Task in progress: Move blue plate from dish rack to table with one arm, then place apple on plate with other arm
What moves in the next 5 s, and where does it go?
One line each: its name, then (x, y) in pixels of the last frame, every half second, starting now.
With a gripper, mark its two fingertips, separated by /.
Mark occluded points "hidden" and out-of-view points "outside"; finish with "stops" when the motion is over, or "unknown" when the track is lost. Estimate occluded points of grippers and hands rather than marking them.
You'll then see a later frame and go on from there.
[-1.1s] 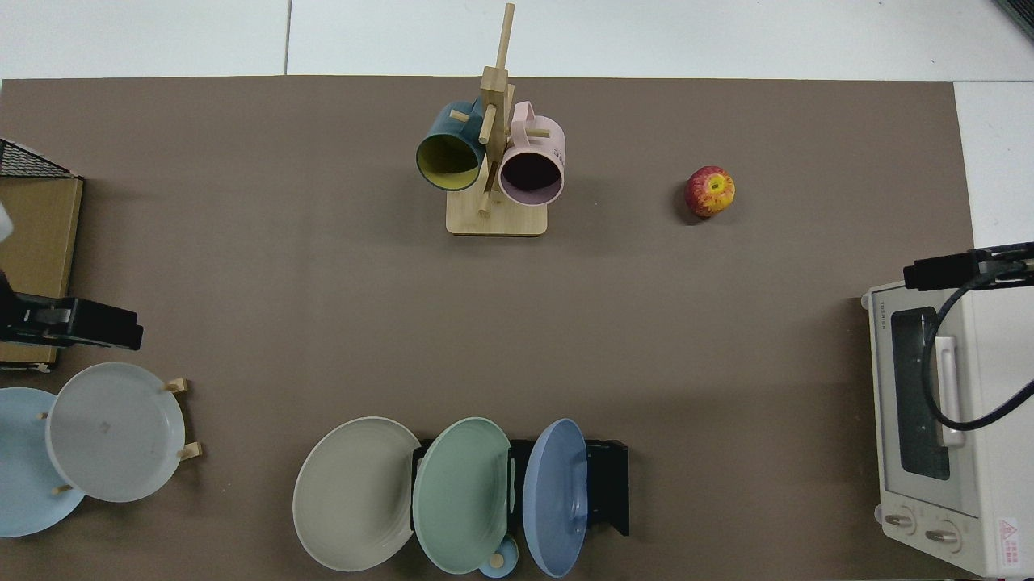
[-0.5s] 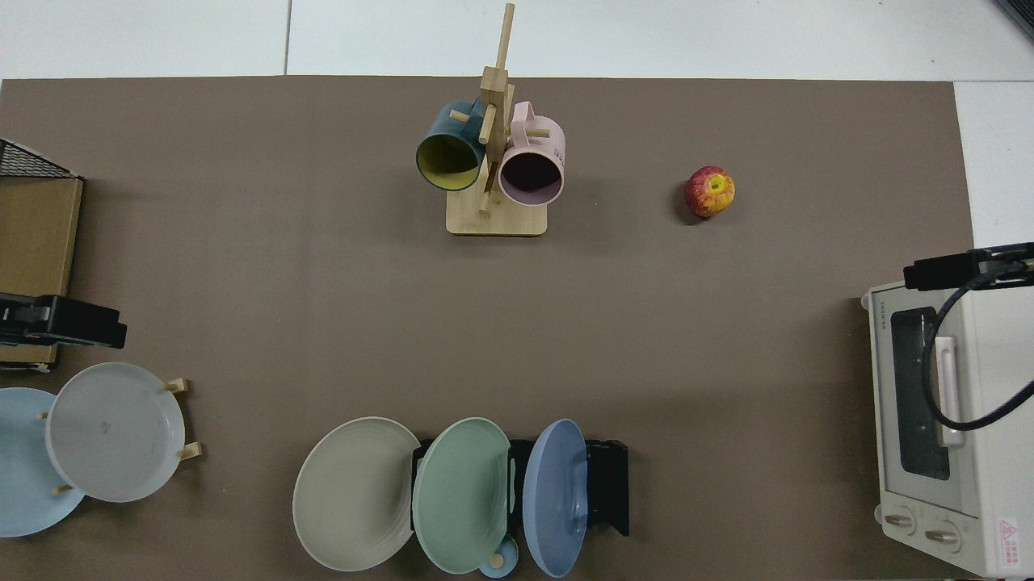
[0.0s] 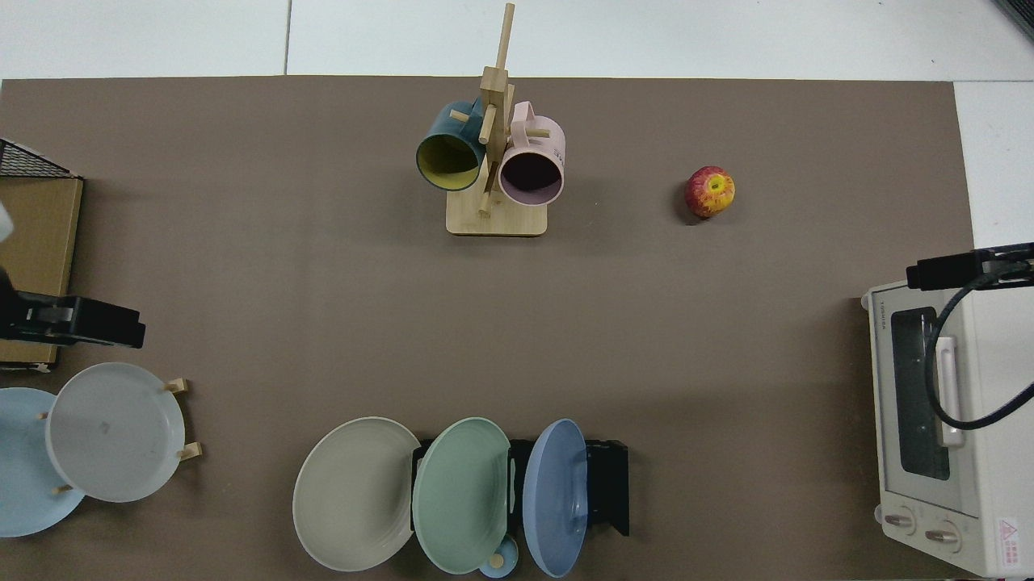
blue plate: (554, 497) (554, 497) (554, 497) (554, 497) (554, 497) (543, 479) (511, 428) (485, 365) (477, 335) (473, 330) (485, 332)
red-yellow apple: (709, 190) (709, 190) (709, 190) (709, 190) (709, 190) (709, 190) (709, 190) (709, 190) (709, 190) (721, 189) (757, 192)
robot's left gripper: (143, 340)/(45, 334) (347, 392)/(259, 375) (512, 446)/(432, 429) (567, 495)/(498, 480) (542, 489)/(526, 487) (545, 512)/(538, 511) (498, 438)/(490, 438) (443, 341)/(436, 341) (439, 316)/(434, 316) (436, 313)/(431, 313) (458, 318)/(448, 318)
robot's right gripper: (1008, 272)/(921, 279) outside/(955, 289) (987, 254)/(902, 256) (912, 198)/(835, 200) (825, 167)/(758, 166) (776, 165)/(717, 162) (741, 174)/(687, 170) (733, 180)/(679, 177) (725, 184)/(685, 182) (753, 175)/(712, 175) (795, 177)/(748, 177)

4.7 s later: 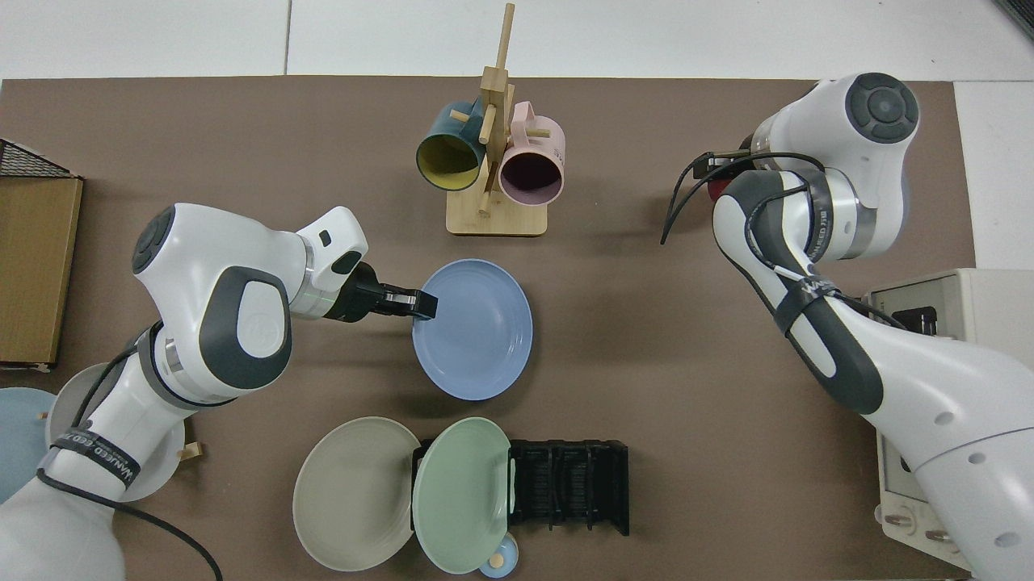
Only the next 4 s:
blue plate: (472, 329) (497, 334) stops
red-yellow apple: (730, 187) (779, 196) (790, 208) (696, 234) (533, 310) hidden (506, 347) stops
robot's left gripper: (446, 318)/(442, 319) (469, 314)/(442, 315) (444, 284)/(394, 281) (329, 272)/(254, 253) (275, 321)/(185, 298) (241, 324)/(149, 307) (243, 324)/(151, 307) (233, 319)/(137, 309) (224, 317)/(129, 308)
robot's right gripper: (772, 174)/(729, 175) (820, 183)/(770, 183) (811, 197)/(761, 198) (696, 226)/(648, 222) (551, 300)/(505, 290) (529, 341)/(488, 330) (542, 321)/(482, 304) (722, 232)/(651, 228) (902, 207)/(826, 221)

